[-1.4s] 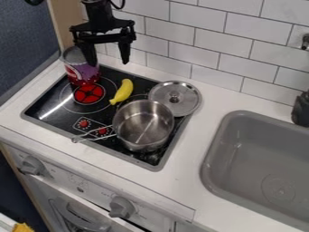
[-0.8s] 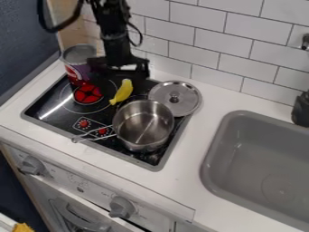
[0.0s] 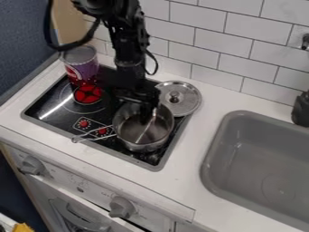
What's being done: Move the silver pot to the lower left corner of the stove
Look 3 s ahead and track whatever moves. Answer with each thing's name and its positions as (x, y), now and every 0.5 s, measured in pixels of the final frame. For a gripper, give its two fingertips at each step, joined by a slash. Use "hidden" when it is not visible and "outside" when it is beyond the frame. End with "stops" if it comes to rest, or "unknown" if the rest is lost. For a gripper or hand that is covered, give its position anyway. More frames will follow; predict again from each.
silver pot: (141, 126) (138, 120) (136, 115) (111, 96) (74, 88) (65, 98) (62, 99)
black robot gripper: (113, 114)/(144, 124) (112, 117)/(132, 123) (111, 120)/(121, 122) (88, 105)/(93, 106) (52, 97)/(57, 97) (43, 105)/(49, 106) (33, 106)/(47, 108)

